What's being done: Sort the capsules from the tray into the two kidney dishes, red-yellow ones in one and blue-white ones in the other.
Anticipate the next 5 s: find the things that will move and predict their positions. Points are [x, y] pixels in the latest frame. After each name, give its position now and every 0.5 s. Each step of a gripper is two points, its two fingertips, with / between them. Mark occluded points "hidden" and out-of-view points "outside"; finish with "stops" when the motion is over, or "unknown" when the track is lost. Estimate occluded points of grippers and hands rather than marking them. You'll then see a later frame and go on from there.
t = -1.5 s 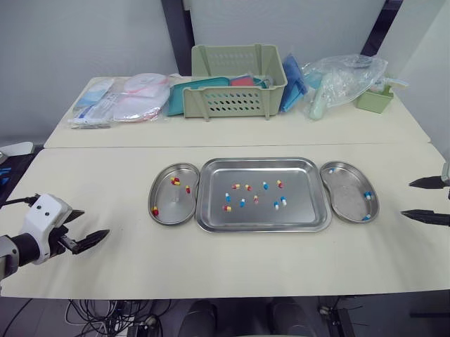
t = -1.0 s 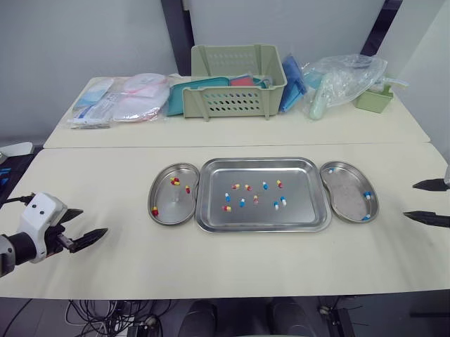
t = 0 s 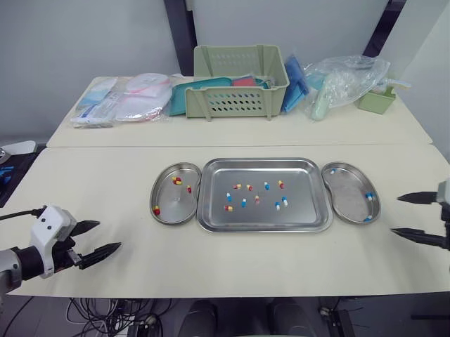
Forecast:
red-yellow capsule: [229, 209] [230, 208] [232, 207] [232, 207] [232, 207] [222, 204] [199, 195] [176, 186] [166, 186] [176, 198] [178, 201]
left gripper: [101, 223]/[122, 243] [140, 210]/[155, 233] [179, 198]/[189, 224] [201, 198]/[208, 219] [220, 200]/[223, 216] [222, 199]/[223, 210] [199, 192]/[200, 200] [176, 184]/[177, 189] [162, 177]/[167, 184] [161, 172]/[178, 188] [105, 200]/[130, 217]
right gripper: [397, 199]/[390, 229] [353, 206]/[346, 239] [310, 214]/[301, 250] [300, 215]/[290, 251] [297, 215]/[286, 250] [294, 215]/[283, 250] [289, 214]/[279, 251] [284, 214]/[276, 252] [281, 211]/[273, 250] [280, 206]/[272, 244] [373, 207]/[356, 236]

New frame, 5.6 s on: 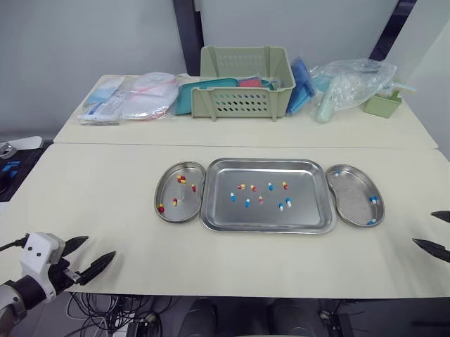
blue-white capsule: [233, 197] [234, 197] [233, 197] [234, 197] [235, 197] hidden hidden hidden [261, 194] [328, 196] [358, 204]
left gripper: [89, 237]/[116, 251] [151, 226]/[173, 249] [177, 225]/[197, 250] [183, 220]/[204, 245] [191, 212]/[213, 238] [192, 211]/[214, 236] [193, 210]/[215, 235] [193, 212]/[216, 238] [206, 216]/[222, 250] [220, 218]/[233, 258] [194, 220]/[210, 253]
right gripper: [430, 213]/[412, 239] [428, 226]/[412, 252] [421, 231]/[405, 260] [355, 212]/[341, 238] [269, 188]/[260, 208] [248, 191]/[243, 207] [231, 194]/[229, 205] [231, 196]/[230, 200] [263, 193]/[262, 197] [328, 196]/[328, 199] [368, 204]/[364, 212]

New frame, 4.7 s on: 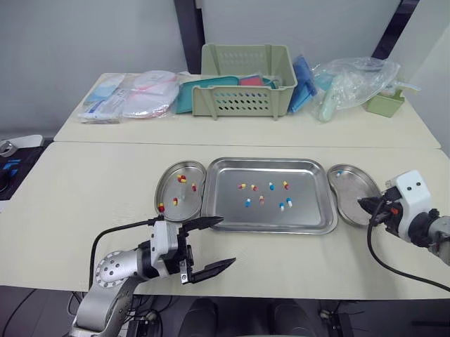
blue-white capsule: [359, 199] [357, 208] [355, 216] [364, 222] [373, 225] hidden hidden [372, 223] stops
red-yellow capsule: [243, 186] [243, 186] [243, 186] [243, 186] [242, 186] [244, 186] [245, 186] [243, 186] [243, 186] [244, 185] [225, 190]
left gripper: [224, 218]/[236, 258] [173, 221]/[192, 250] [122, 224]/[148, 242] [94, 233]/[123, 246] [90, 239]/[119, 253] [103, 223]/[130, 241] [148, 192]/[170, 214] [220, 174]/[227, 190] [241, 175]/[246, 190] [245, 182]/[247, 188] [221, 181]/[227, 188]
right gripper: [358, 199]/[358, 202] [374, 207]/[367, 219] [390, 214]/[377, 236] [399, 220]/[383, 248] [375, 222]/[360, 252] [327, 216]/[313, 247] [312, 213]/[298, 243] [309, 218]/[294, 246] [309, 222]/[292, 251] [308, 222]/[290, 251] [297, 219]/[282, 251]

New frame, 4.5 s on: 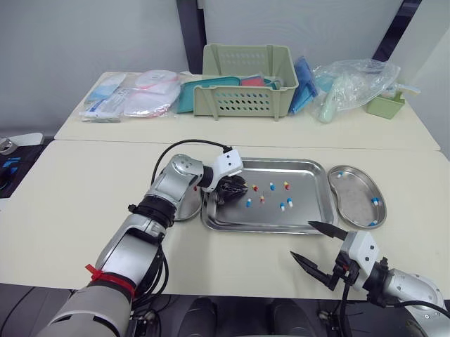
red-yellow capsule: [244, 185] [225, 190] [206, 196] [188, 201] [192, 200] stops
left gripper: [245, 182]/[247, 188] [221, 181]/[227, 188] [198, 180]/[207, 189] [174, 179]/[186, 189] [114, 190]/[139, 201] [110, 199]/[138, 214] [145, 207]/[168, 229] [179, 216]/[198, 243] [195, 218]/[212, 247] [198, 215]/[216, 245] [201, 213]/[219, 242]
right gripper: [308, 222]/[290, 251] [297, 219]/[282, 251] [285, 216]/[274, 250] [274, 213]/[266, 250] [315, 204]/[303, 236] [352, 208]/[338, 238] [386, 221]/[370, 249] [420, 234]/[403, 260] [393, 229]/[378, 252] [325, 212]/[314, 232] [258, 196]/[250, 212]

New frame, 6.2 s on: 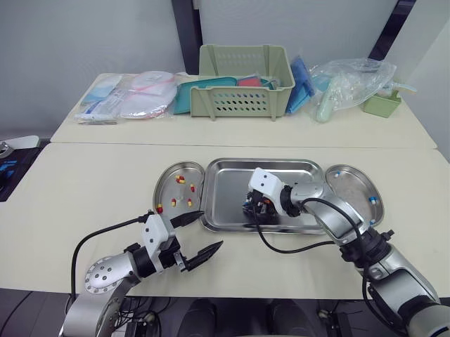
blue-white capsule: [245, 203] hidden hidden hidden [352, 206] stops
left gripper: [205, 211]/[224, 241] [211, 214]/[227, 247] [217, 216]/[231, 253] [224, 218]/[235, 258] [226, 216]/[238, 255] [219, 206]/[236, 241] [109, 209]/[135, 226] [105, 220]/[131, 237] [101, 231]/[126, 249] [125, 228]/[149, 247] [181, 205]/[202, 228]
right gripper: [247, 199]/[243, 206] [283, 199]/[279, 205] [320, 199]/[315, 204] [356, 199]/[352, 203] [378, 191]/[351, 204] [380, 184]/[353, 201] [419, 209]/[403, 237] [401, 216]/[385, 246] [382, 223]/[367, 254] [354, 222]/[337, 254] [327, 221]/[312, 254]

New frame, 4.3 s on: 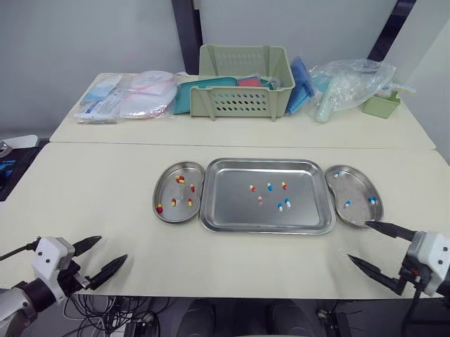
red-yellow capsule: [260, 200] [262, 200] [262, 200] [261, 200] [262, 200] [262, 199] [260, 195] [222, 191] [177, 196] stops
left gripper: [102, 237]/[128, 255] [159, 214]/[181, 236] [215, 193]/[233, 214] [251, 187]/[264, 199] [256, 192]/[270, 202] [261, 194]/[270, 202] [259, 194]/[261, 197] [220, 190]/[221, 193] [172, 192]/[177, 196] [162, 177]/[179, 190] [132, 180]/[154, 194]
right gripper: [365, 223]/[347, 254] [338, 221]/[322, 254] [316, 223]/[302, 256] [317, 234]/[302, 266] [317, 239]/[300, 270] [317, 237]/[299, 268] [317, 234]/[299, 264] [311, 228]/[295, 260] [300, 219]/[287, 255] [294, 216]/[282, 252] [315, 211]/[302, 245]

